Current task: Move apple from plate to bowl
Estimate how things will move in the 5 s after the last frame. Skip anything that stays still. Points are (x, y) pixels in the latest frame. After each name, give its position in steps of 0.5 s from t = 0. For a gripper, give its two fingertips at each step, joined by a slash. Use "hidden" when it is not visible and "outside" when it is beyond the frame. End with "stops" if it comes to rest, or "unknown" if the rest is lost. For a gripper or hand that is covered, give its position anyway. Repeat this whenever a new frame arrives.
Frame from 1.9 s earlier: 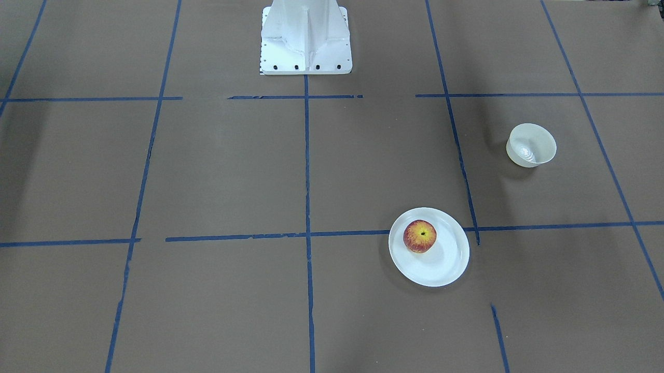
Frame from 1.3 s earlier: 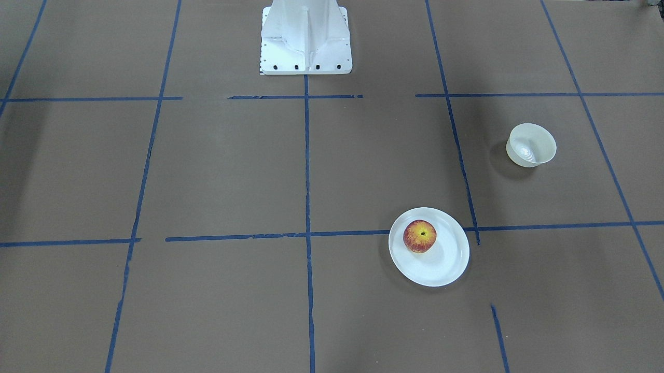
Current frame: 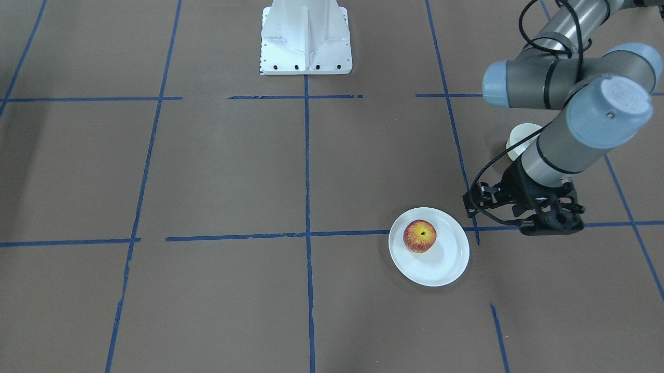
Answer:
red-yellow apple: (419, 236) (419, 236) (419, 236) (419, 236) (419, 236) (423, 239) (440, 227) (481, 191) (521, 155) (535, 140) (536, 134)
robot's left gripper: (512, 226)/(467, 227) (455, 238)/(414, 243) (441, 251)/(402, 256) (431, 246)/(392, 251) (429, 245)/(393, 250) (433, 250)/(401, 255) (440, 256)/(412, 260) (481, 229)/(449, 233) (532, 164)/(502, 167) (563, 138)/(535, 140) (548, 139)/(523, 142)

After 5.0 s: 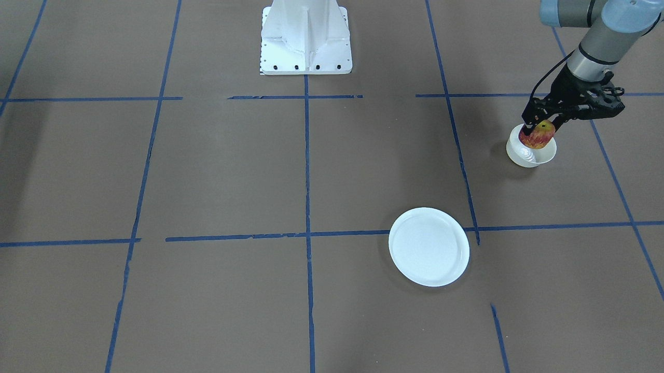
robot's left gripper: (549, 138)/(524, 141) (547, 142)/(522, 145) (549, 144)/(525, 147) (549, 145)/(525, 148) (552, 142)/(519, 146) (576, 144)/(539, 142) (658, 167)/(609, 161) outside outside outside outside

